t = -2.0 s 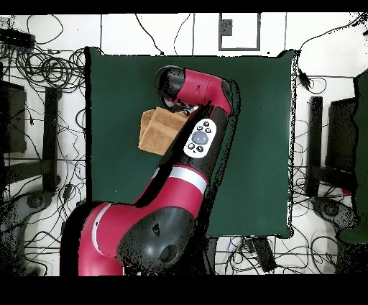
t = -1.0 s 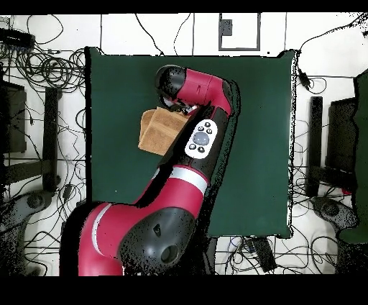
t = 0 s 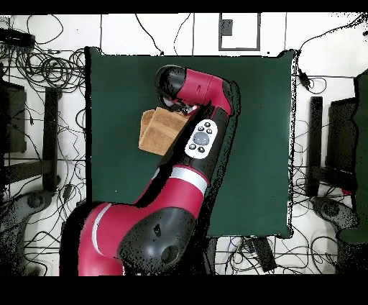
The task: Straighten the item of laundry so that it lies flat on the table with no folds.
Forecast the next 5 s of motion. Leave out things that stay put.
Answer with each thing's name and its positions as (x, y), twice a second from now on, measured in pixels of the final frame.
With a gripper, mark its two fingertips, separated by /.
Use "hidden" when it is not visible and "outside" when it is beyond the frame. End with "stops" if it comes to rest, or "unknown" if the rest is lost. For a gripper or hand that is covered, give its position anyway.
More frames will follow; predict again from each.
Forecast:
gripper: (190, 102)/(195, 112) (191, 94)/(197, 104) (192, 87)/(197, 97) (192, 87)/(197, 98) (193, 90)/(198, 100) (196, 94)/(201, 104) (197, 96)/(202, 106) (195, 93)/(200, 103) (192, 92)/(196, 103) stops

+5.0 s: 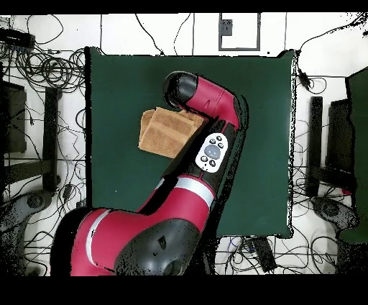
gripper: (192, 94)/(196, 104) (191, 95)/(195, 105) (189, 95)/(193, 106) (189, 95)/(192, 106) (189, 97)/(192, 107) (189, 98)/(192, 109) (189, 101)/(191, 106) (190, 104)/(190, 104) (191, 104)/(191, 104) (191, 103)/(191, 103) (192, 99)/(192, 99)

